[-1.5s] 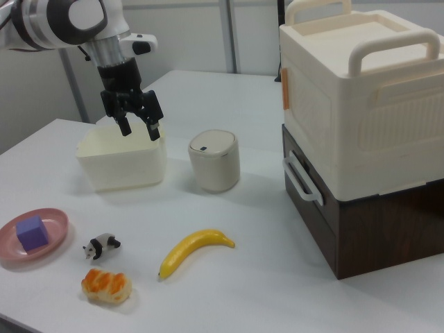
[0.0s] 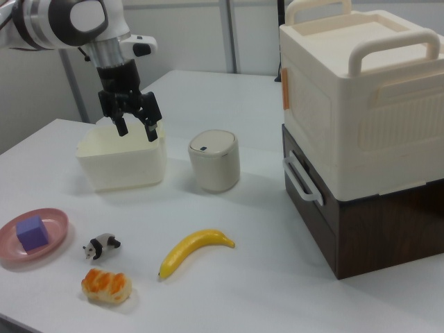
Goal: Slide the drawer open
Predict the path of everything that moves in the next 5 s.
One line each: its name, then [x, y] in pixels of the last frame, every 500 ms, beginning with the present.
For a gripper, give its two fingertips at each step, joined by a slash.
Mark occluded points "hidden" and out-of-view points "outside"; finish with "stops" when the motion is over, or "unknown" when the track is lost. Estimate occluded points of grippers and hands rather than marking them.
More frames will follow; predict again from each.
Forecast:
gripper: [153, 140]/[126, 136] [150, 146]/[121, 143] [163, 153]/[129, 155] [217, 154]/[185, 167] [258, 153]/[228, 171] [276, 162]/[251, 179] [286, 169]/[263, 184] [299, 170]/[275, 184] [300, 173]/[282, 185] [298, 177]/[288, 183] [295, 178]/[291, 181]

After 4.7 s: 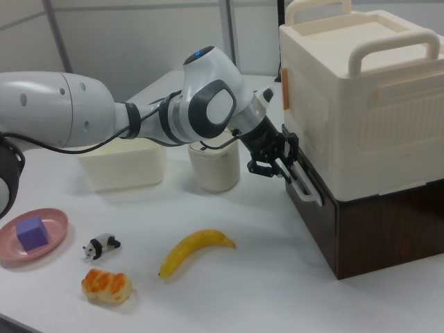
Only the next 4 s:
wooden drawer with white handle: [340, 178] [337, 178] [329, 180] [313, 184] [297, 189] [292, 190] stops
gripper: [295, 178]/[291, 181] [295, 178]/[292, 181] [283, 180]/[280, 183] [265, 184]/[261, 187] [249, 186]/[245, 188] [234, 179]/[227, 184] [215, 165]/[188, 175] [184, 140]/[154, 142] [169, 136]/[142, 131]

